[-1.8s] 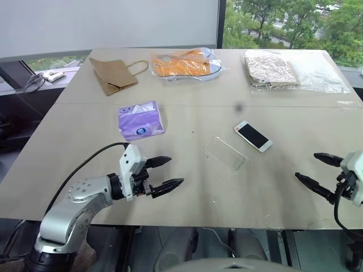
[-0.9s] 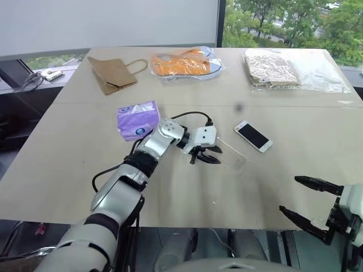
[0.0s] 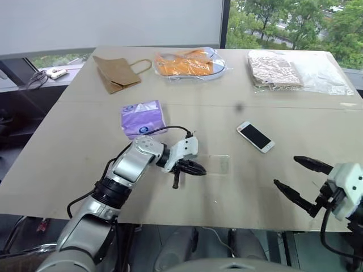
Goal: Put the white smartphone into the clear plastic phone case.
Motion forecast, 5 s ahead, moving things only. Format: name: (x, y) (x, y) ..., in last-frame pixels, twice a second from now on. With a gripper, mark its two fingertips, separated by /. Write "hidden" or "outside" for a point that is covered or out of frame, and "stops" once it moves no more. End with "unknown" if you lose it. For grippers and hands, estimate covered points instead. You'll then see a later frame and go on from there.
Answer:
white smartphone: (256, 137) (255, 137) (252, 135) (249, 134) (230, 140) (224, 150) (225, 156) stops
clear plastic phone case: (209, 164) (217, 157) (215, 157) (212, 156) (214, 157) (213, 158) (213, 159) (213, 161) (214, 161) (216, 160) (213, 161)
left gripper: (206, 172)/(206, 173) (217, 163)/(218, 171) (200, 148)/(206, 161) (183, 133)/(193, 152) (175, 142)/(185, 159) (172, 151)/(182, 169) (171, 154)/(180, 172) (173, 154)/(183, 171) (179, 151)/(189, 168) (182, 137)/(194, 152) (178, 143)/(190, 158)
right gripper: (293, 158)/(273, 181) (282, 136)/(263, 151) (271, 135)/(255, 148) (259, 134)/(247, 144) (239, 133)/(233, 151) (230, 139)/(230, 160) (231, 144)/(234, 165) (228, 146)/(232, 168) (225, 141)/(228, 167) (240, 137)/(241, 163) (241, 142)/(242, 168)

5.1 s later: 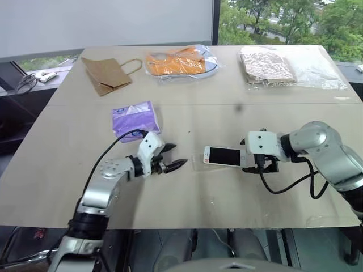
clear plastic phone case: (212, 162) (214, 159) (217, 156) (216, 154) stops
left gripper: (177, 145)/(188, 160) (183, 146)/(194, 161) (190, 146)/(200, 162) (191, 146)/(201, 162) (189, 146)/(200, 162) (187, 147)/(197, 162) (185, 151)/(188, 155) (189, 153)/(190, 154) (192, 155)/(193, 156) stops
right gripper: (240, 143)/(242, 169) (235, 135)/(236, 161) (230, 127)/(230, 152) (231, 118)/(224, 140) (224, 118)/(217, 138) (217, 131)/(216, 149) (214, 142)/(213, 149) (212, 148)/(210, 152) (209, 152)/(208, 154) (210, 148)/(209, 150) (212, 147)/(212, 149)

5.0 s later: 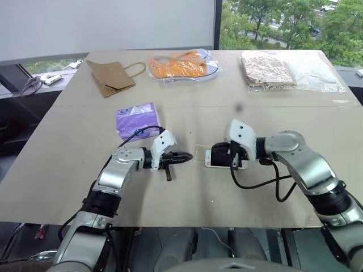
white smartphone: (226, 159) (226, 159) (223, 148) (222, 148) (222, 148) (221, 148) (221, 148) (220, 147) (218, 149) stops
left gripper: (193, 155)/(193, 157) (193, 155)/(193, 157) (193, 155)/(193, 156) (195, 155)/(196, 156) (198, 155)/(199, 156) (201, 156)/(201, 158) (201, 157)/(201, 158) (192, 154)/(193, 156) (185, 153)/(186, 155) stops
right gripper: (212, 147)/(212, 149) (226, 173)/(225, 175) (222, 162)/(221, 163) (217, 156)/(216, 158) (211, 151)/(211, 153) (210, 158)/(209, 160) (208, 162)/(207, 163) (204, 138)/(203, 140) (203, 144)/(203, 146) (203, 149)/(202, 151) (211, 149)/(211, 151)

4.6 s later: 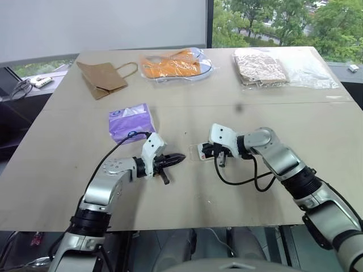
white smartphone: (218, 150) (216, 150) (214, 150) (212, 150) (205, 147) (201, 145) (202, 145) (202, 146) (201, 148) (201, 150) (200, 152)
clear plastic phone case: (209, 151) (210, 151) (211, 151) (212, 151) (205, 148) (201, 146) (202, 146) (202, 146) (201, 148) (201, 151) (200, 153)
left gripper: (185, 155)/(186, 157) (187, 153)/(188, 155) (189, 152)/(190, 153) (191, 150)/(191, 151) (185, 144)/(185, 146) (187, 140)/(187, 142) (195, 141)/(196, 144) (197, 144)/(198, 147) (197, 148)/(197, 149) (196, 150)/(197, 152) (196, 152)/(196, 154)
right gripper: (202, 150)/(202, 151) (213, 149)/(213, 151) (224, 148)/(224, 150) (232, 148)/(231, 150) (225, 149)/(225, 151) (224, 147)/(223, 148) (224, 144)/(224, 145) (216, 148)/(215, 149) (213, 150)/(212, 152) (212, 153)/(212, 154) (212, 155)/(211, 157)

